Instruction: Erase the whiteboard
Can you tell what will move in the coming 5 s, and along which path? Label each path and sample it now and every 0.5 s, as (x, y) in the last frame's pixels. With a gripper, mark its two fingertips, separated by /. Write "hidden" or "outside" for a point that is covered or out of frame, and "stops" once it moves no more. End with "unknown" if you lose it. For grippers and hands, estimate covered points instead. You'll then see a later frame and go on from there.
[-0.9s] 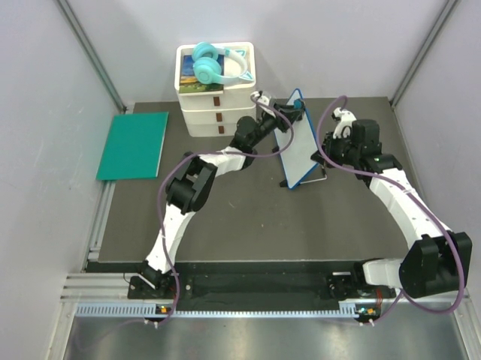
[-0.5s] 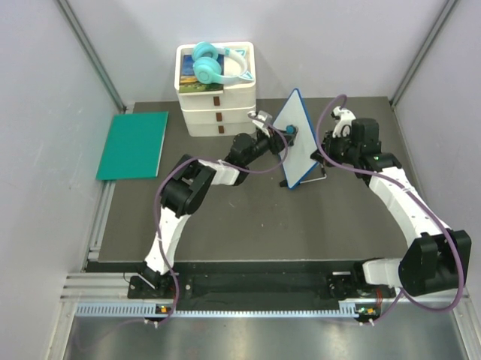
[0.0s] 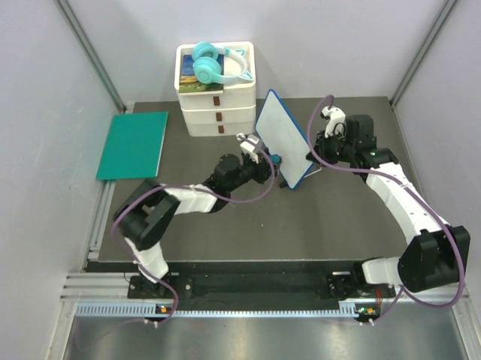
blue-framed whiteboard: (283, 140) (286, 145) (290, 145) (296, 144) (298, 149) stops
small blue eraser: (275, 160) (245, 177) (240, 185) (238, 187) (238, 187) (239, 187) (243, 182) (242, 181) (244, 181) stops
robot's left gripper: (274, 162)/(278, 164) (243, 180)/(247, 181) (235, 187)/(239, 189) (233, 191)/(237, 193) (233, 193)/(237, 195) (233, 192)/(237, 193) (223, 182)/(247, 188) (208, 176)/(232, 179) (205, 192)/(229, 195) (204, 197)/(228, 200) (203, 199)/(227, 202)
robot's right gripper: (307, 157)/(308, 157) (310, 161)/(310, 160) (313, 162)/(313, 162) (319, 168)/(320, 168) (315, 189)/(324, 189) (316, 185)/(329, 184) (305, 181)/(321, 178) (269, 184)/(278, 182) (258, 174)/(258, 174) (266, 177)/(266, 177) (270, 180)/(270, 180)

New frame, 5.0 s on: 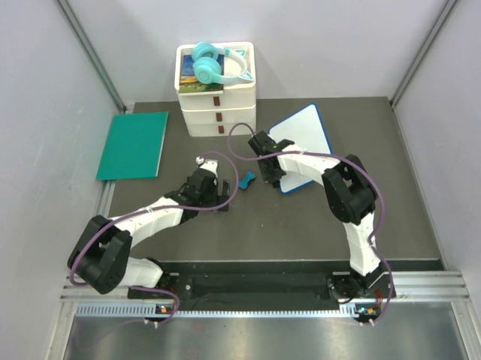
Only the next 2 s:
blue-framed whiteboard: (301, 148) (309, 148) stops
robot's right gripper: (271, 180)/(271, 180) (288, 180)/(288, 180) (295, 181)/(295, 181) (290, 179)/(291, 178) (303, 147)/(331, 145)

